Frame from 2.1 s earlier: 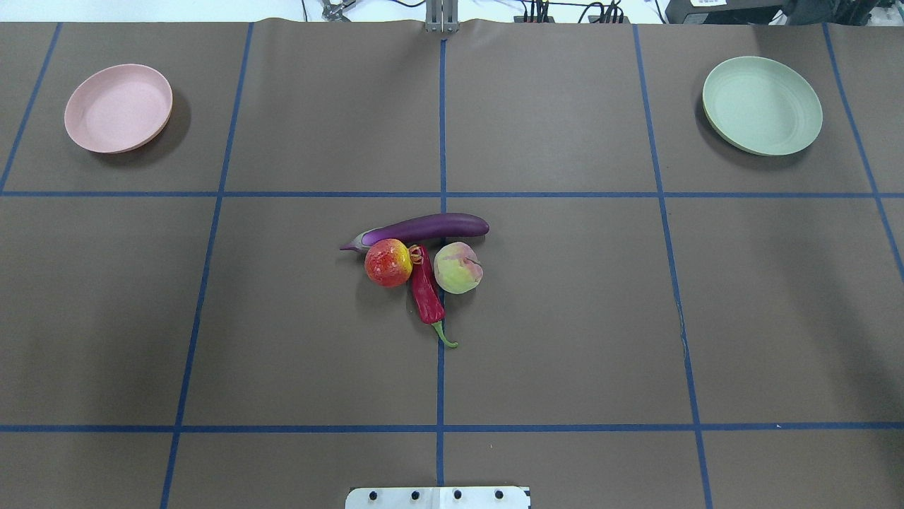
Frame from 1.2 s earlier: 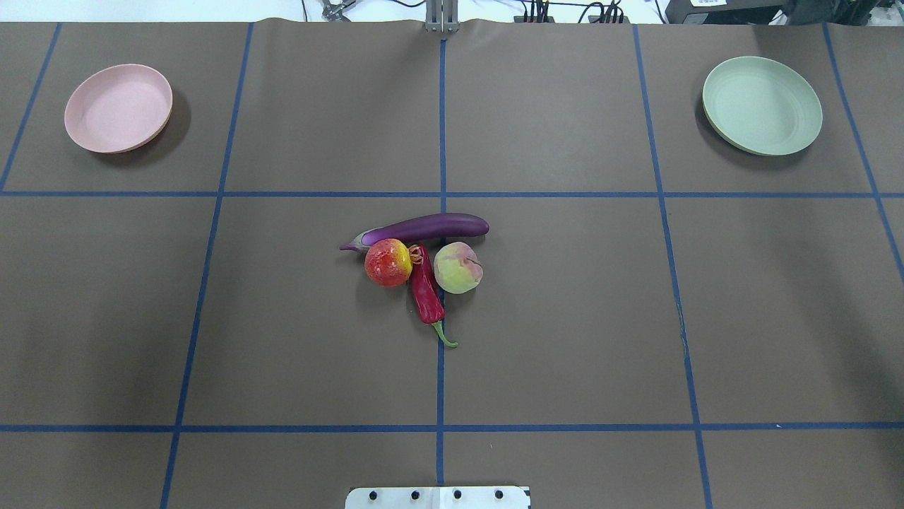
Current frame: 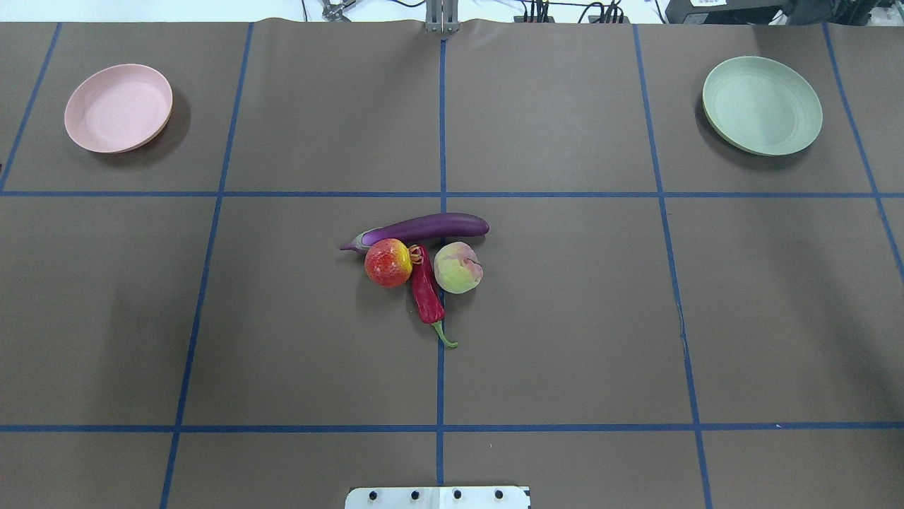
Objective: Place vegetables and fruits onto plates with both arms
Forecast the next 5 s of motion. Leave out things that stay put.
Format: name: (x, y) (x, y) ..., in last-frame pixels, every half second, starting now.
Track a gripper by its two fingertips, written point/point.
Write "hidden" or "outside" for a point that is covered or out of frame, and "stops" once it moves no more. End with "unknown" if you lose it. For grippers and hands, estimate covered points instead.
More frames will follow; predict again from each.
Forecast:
purple eggplant: (421, 229) (421, 229) (421, 229) (421, 229) (421, 229) (421, 229) (421, 229) (421, 229) (421, 230) (419, 227) (359, 184)
robot's left gripper: outside (93, 182)/(141, 157) (226, 189)/(269, 150) (337, 205)/(365, 158) (417, 217)/(432, 171) (433, 239)/(443, 194) (435, 245)/(443, 203) (431, 245)/(440, 207) (430, 248)/(438, 213) (428, 242)/(434, 217) (419, 197)/(424, 178)

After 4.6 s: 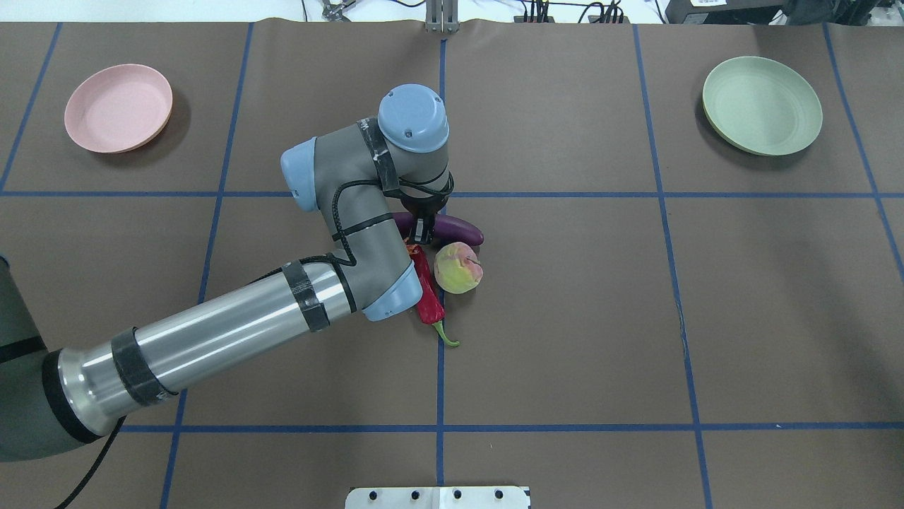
purple eggplant: (418, 226) (341, 172) (263, 117) (162, 82) (90, 81) (91, 96) (103, 95) stops
robot's left gripper: (428, 237)/(432, 216) (408, 177)/(414, 158) (292, 122)/(305, 106) (144, 84)/(164, 74) (76, 89)/(96, 82) (84, 103)/(104, 96) (85, 107)/(123, 95) (93, 91)/(140, 73) (100, 84)/(148, 64) stops
robot's right gripper: outside outside outside (893, 203)/outside (822, 201)/(872, 209) (736, 210)/(788, 216) (638, 223)/(695, 232) (546, 246)/(603, 264) (477, 255)/(520, 292) (462, 250)/(490, 296) (455, 238)/(477, 286)

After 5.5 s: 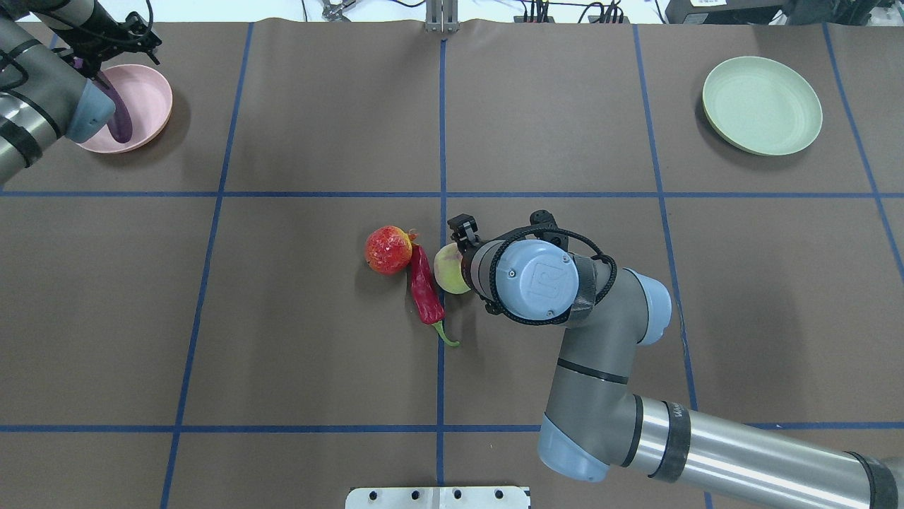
red chili pepper: (427, 293) (427, 293) (427, 293) (427, 293) (427, 293) (427, 293) (427, 293) (429, 293) (438, 287) (444, 265) (384, 181)
green and pink peach: (458, 267) (458, 263) (458, 259) (507, 213) (607, 137) (701, 92) (749, 88) (772, 91) (774, 98) (769, 110) (770, 116)
robot's left gripper: (110, 85)/(156, 63) (113, 83)/(159, 61) (145, 83)/(190, 57) (229, 111)/(272, 77) (343, 190)/(386, 152) (401, 272)/(448, 240) (407, 286)/(450, 256) (406, 289)/(449, 260) (421, 286)/(445, 269) (435, 261)/(448, 252) (366, 175)/(379, 165)
robot's right gripper: (456, 237)/(477, 285) (448, 237)/(470, 284) (446, 244)/(465, 284) (485, 196)/(506, 236) (600, 112)/(629, 146) (689, 72)/(724, 98) (740, 65)/(775, 90) (758, 77)/(793, 100) (762, 78)/(802, 104) (748, 67)/(791, 95) (671, 87)/(711, 117)

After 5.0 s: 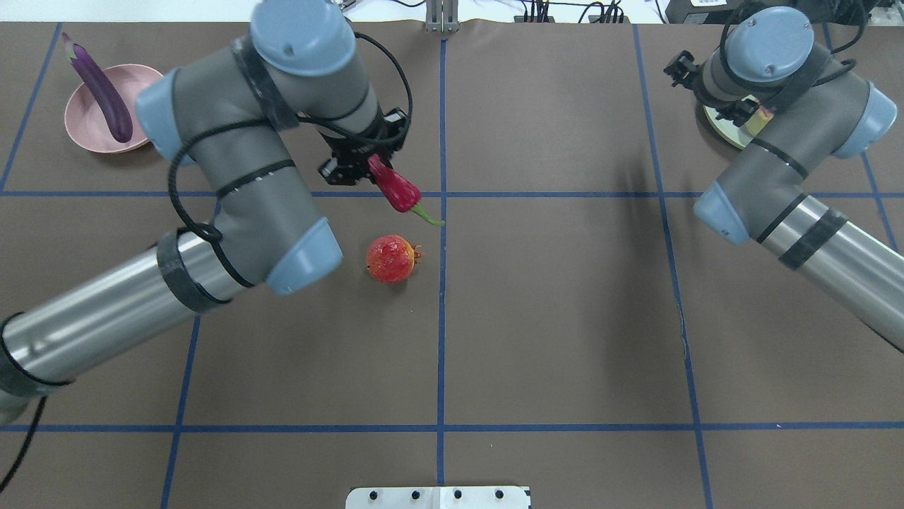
red chili pepper: (393, 185) (240, 113) (178, 108) (133, 107) (141, 105) stops
robot's left gripper: (374, 181)/(387, 171) (226, 107)/(240, 100) (132, 92)/(146, 86) (102, 93)/(128, 83) (99, 81)/(147, 62) (119, 71)/(167, 46) (118, 73)/(166, 47) (118, 74)/(166, 49) (119, 74)/(167, 47) (122, 71)/(170, 44) (110, 80)/(159, 52)
robot's right gripper: (677, 84)/(718, 114) (558, 152)/(593, 193) (455, 203)/(486, 254) (422, 224)/(453, 274) (403, 230)/(427, 279) (396, 233)/(416, 283) (388, 241)/(407, 291) (381, 240)/(397, 290) (380, 235)/(395, 284) (380, 227)/(394, 263) (453, 164)/(474, 197)

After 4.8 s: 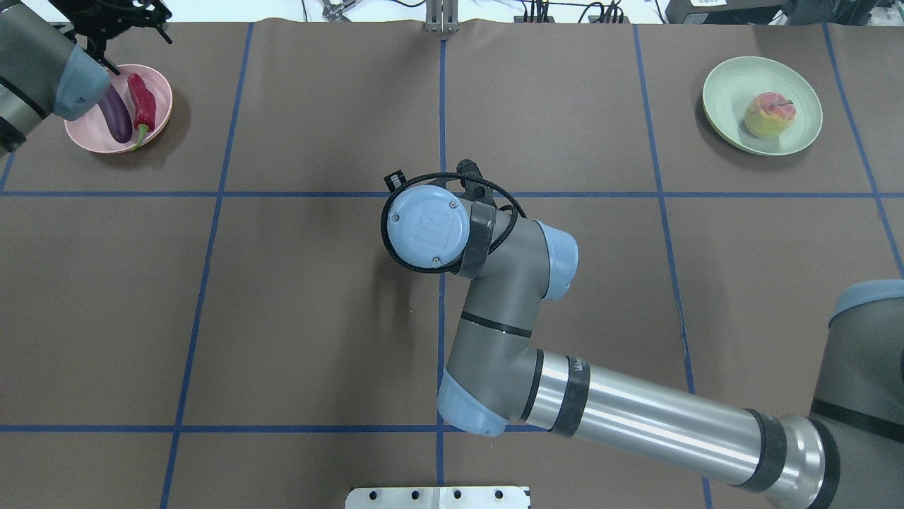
red pomegranate: hidden (559, 117) hidden hidden (775, 60) (780, 68) stops
robot's left gripper: (118, 72)/(166, 44) (101, 93)/(152, 67) (101, 108)/(152, 82) (116, 122)/(167, 97) (125, 130)/(175, 107) (125, 126)/(175, 104) (125, 123)/(176, 100) (98, 137)/(153, 119) (31, 161)/(91, 155) outside/(31, 148) outside
robot's right gripper: (408, 196)/(426, 231) (537, 112)/(562, 140) (674, 62)/(703, 84) (732, 50)/(760, 71) (750, 61)/(779, 81) (755, 65)/(788, 87) (751, 57)/(793, 83) (766, 23)/(814, 47) (822, 16)/(880, 36) (863, 47)/outside outside

